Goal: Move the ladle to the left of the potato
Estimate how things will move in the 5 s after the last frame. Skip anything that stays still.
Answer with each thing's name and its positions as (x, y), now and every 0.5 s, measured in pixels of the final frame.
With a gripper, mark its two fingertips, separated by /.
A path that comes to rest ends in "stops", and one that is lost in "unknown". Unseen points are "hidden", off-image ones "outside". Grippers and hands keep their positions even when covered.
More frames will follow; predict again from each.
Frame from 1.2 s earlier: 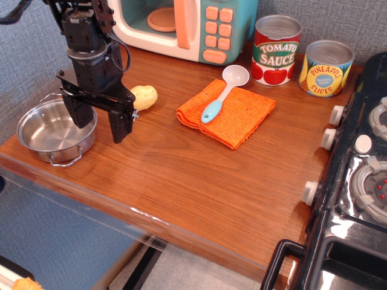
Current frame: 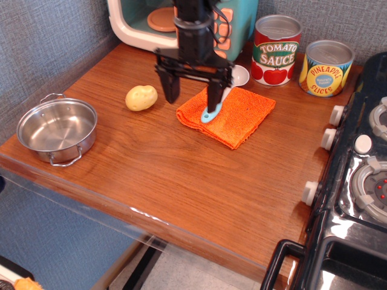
white ladle with blue handle: (226, 93) (226, 93) (226, 93) (225, 95) (223, 97) (223, 97) (223, 97) (222, 97) (221, 97) (220, 97) (204, 84)
black robot gripper: (171, 102)/(211, 112) (189, 115)/(223, 124) (200, 123)/(224, 130) (197, 123)/(219, 129) (189, 122)/(219, 129) (186, 119)/(220, 128) (197, 116)/(213, 121) (192, 116)/(218, 123) (189, 117)/(220, 124) (195, 119)/(212, 123) (180, 106)/(197, 110)

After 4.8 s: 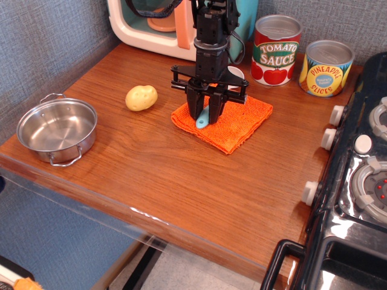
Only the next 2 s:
white ladle with blue handle: (220, 97) (180, 64) (131, 54) (121, 65) (115, 72)
black robot gripper: (195, 119)/(212, 123) (158, 86)/(175, 89) (106, 76)/(122, 79) (91, 81)/(117, 87) (82, 85)/(115, 92)

